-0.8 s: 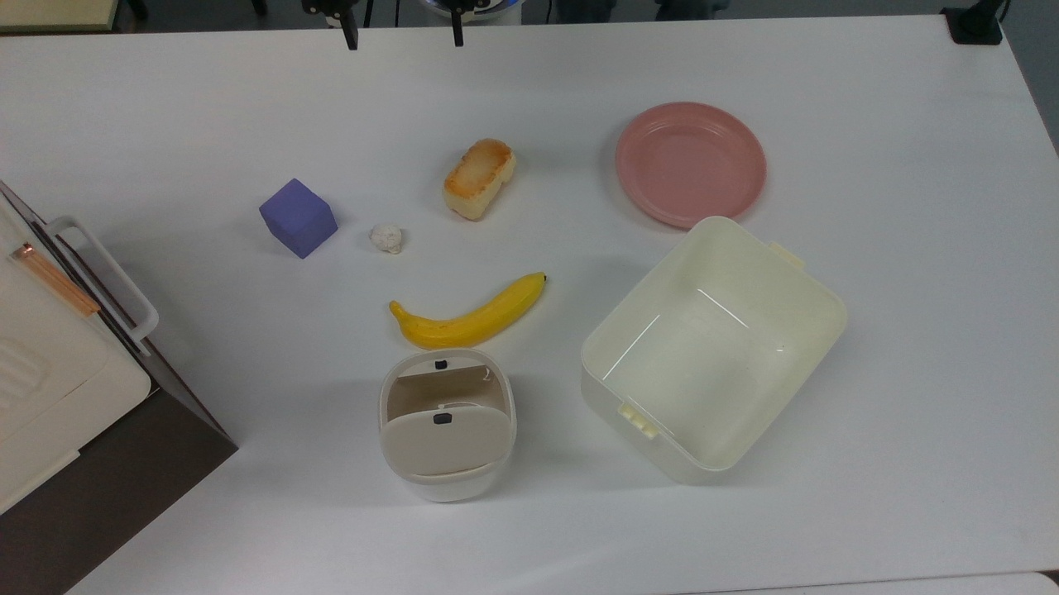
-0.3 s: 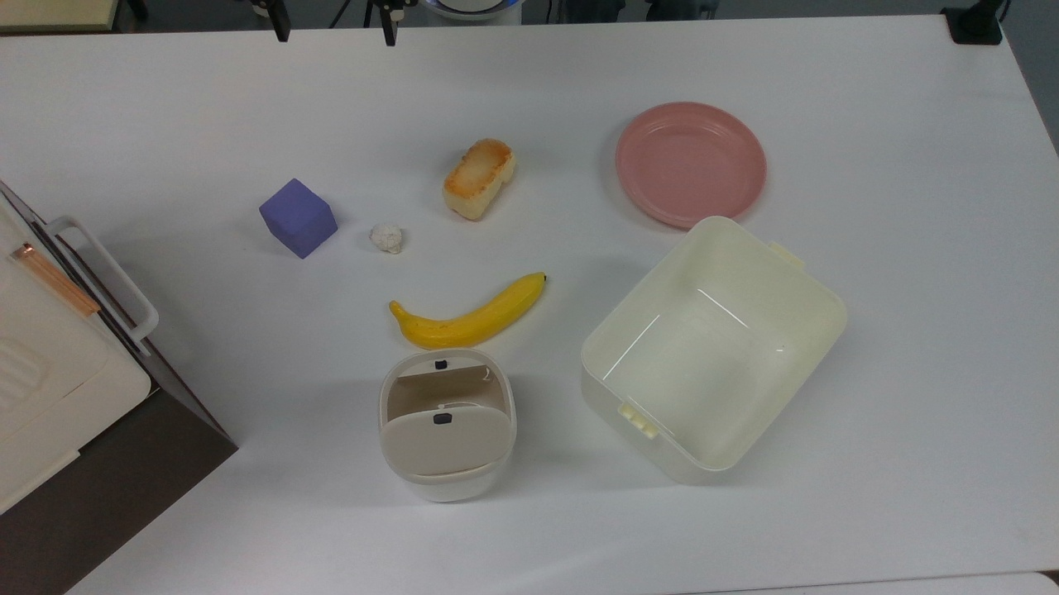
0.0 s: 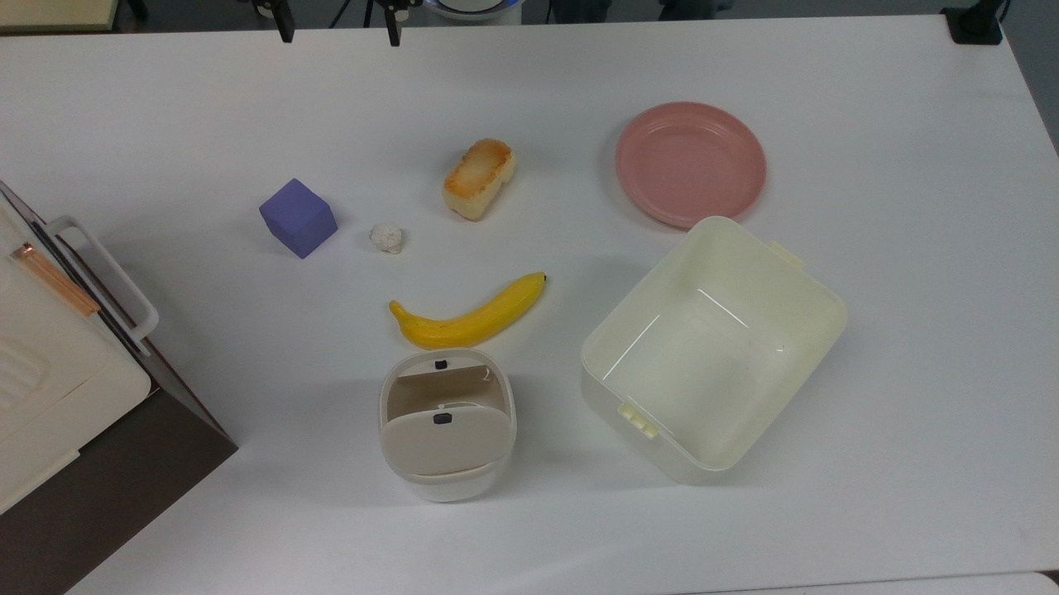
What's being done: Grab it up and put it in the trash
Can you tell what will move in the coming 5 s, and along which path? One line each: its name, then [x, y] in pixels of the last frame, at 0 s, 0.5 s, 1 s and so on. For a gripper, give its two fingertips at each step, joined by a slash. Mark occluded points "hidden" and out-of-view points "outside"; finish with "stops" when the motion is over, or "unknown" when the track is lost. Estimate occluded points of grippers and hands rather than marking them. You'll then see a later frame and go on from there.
white crumpled paper ball: [386, 238] [386, 238] [386, 238] [386, 238] [386, 238] [386, 238] [386, 238] [390, 238] [394, 239] [394, 282] [407, 351]
gripper: [295, 38]/[391, 42] [297, 39]/[394, 42] [321, 54]/[415, 55] [379, 101]/[463, 97] [372, 153]/[449, 152] [372, 212]/[439, 212] [372, 239]/[428, 239] [372, 241]/[416, 239] [384, 241]/[404, 239] [383, 271]/[406, 270] [377, 353]/[404, 354]

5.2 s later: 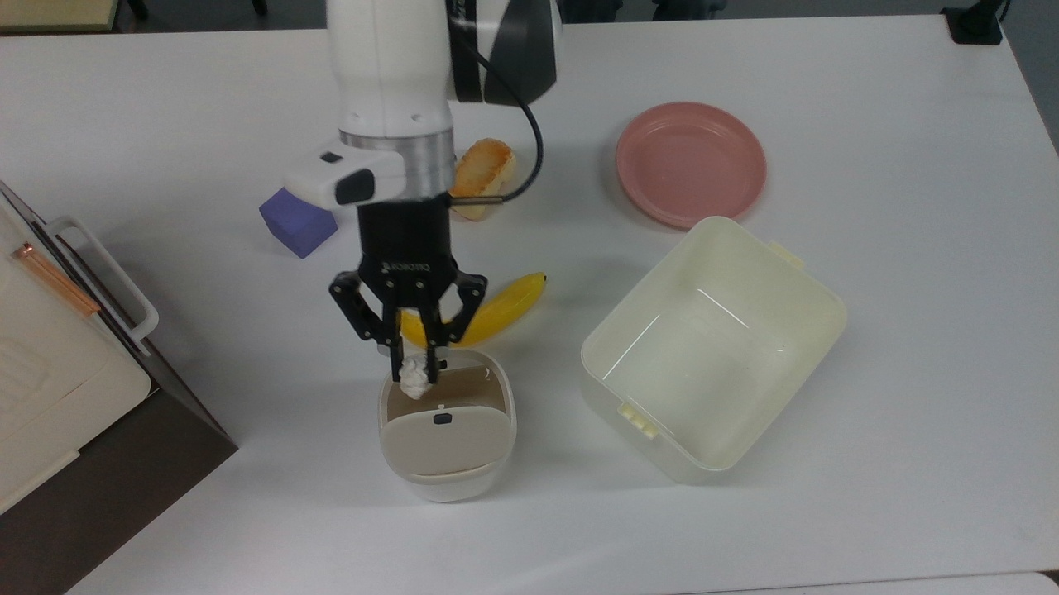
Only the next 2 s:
white crumpled paper ball: [414, 377] [474, 402] stops
gripper: [398, 374]/[428, 375] [400, 357]/[492, 362] [394, 133]/[484, 142] [396, 80]/[486, 90] [396, 81]/[486, 86]

